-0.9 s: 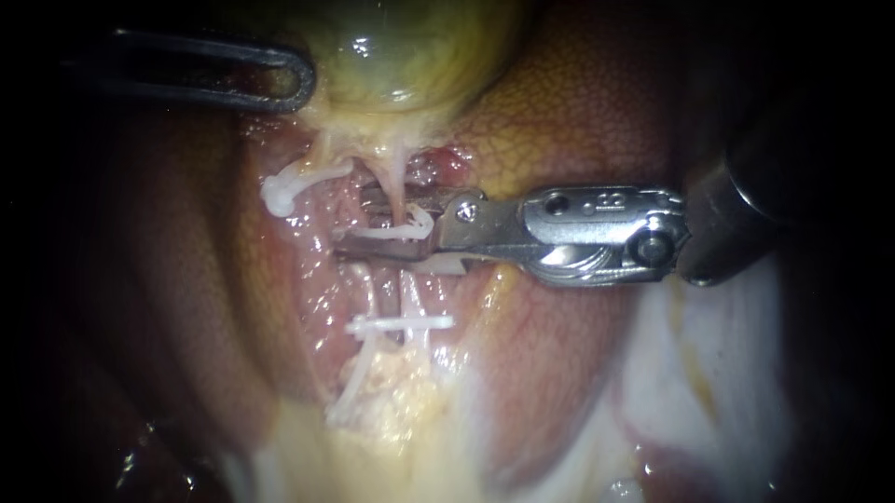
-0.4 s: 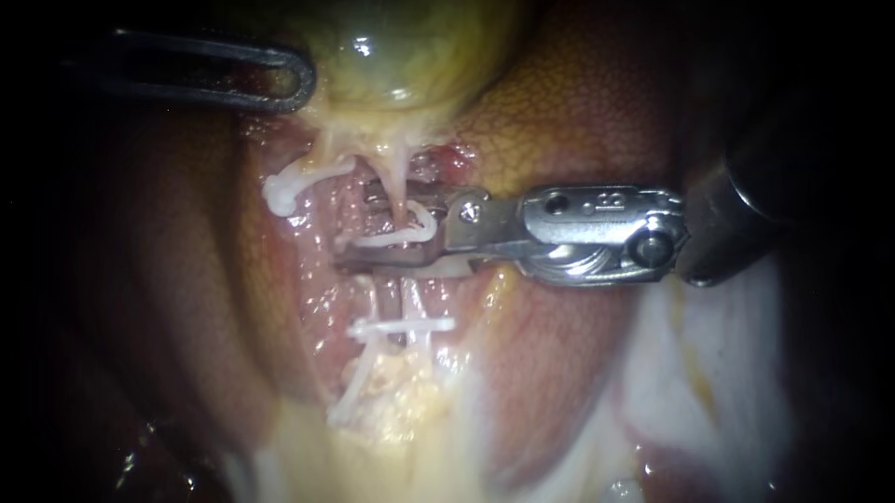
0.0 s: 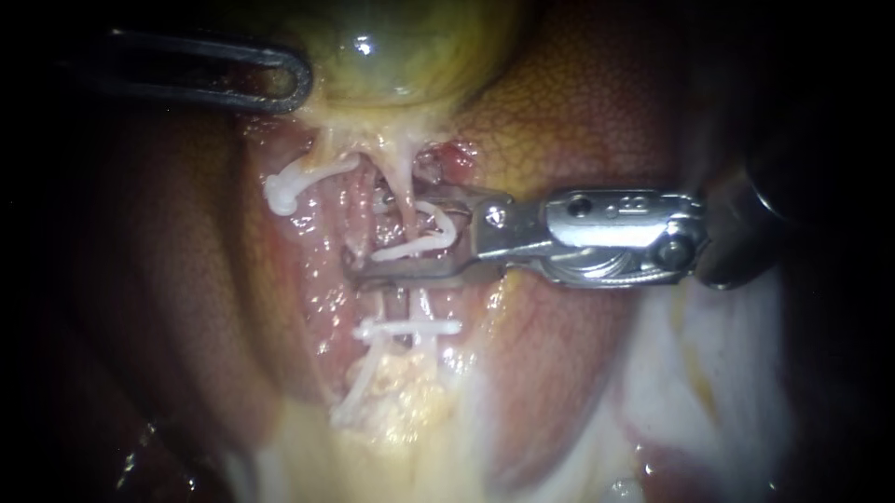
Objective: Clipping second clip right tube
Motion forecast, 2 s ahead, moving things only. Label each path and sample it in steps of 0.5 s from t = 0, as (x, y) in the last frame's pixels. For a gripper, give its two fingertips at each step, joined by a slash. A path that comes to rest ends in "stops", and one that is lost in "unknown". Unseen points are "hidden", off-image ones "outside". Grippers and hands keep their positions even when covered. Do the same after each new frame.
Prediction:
white surgical clip: (414, 231) (418, 254) (412, 268) (405, 282) (399, 296)
right gripper: (348, 274)/(378, 197) (362, 310)/(376, 228) (351, 317)/(364, 252) (340, 324)/(352, 276) (329, 331)/(340, 300)

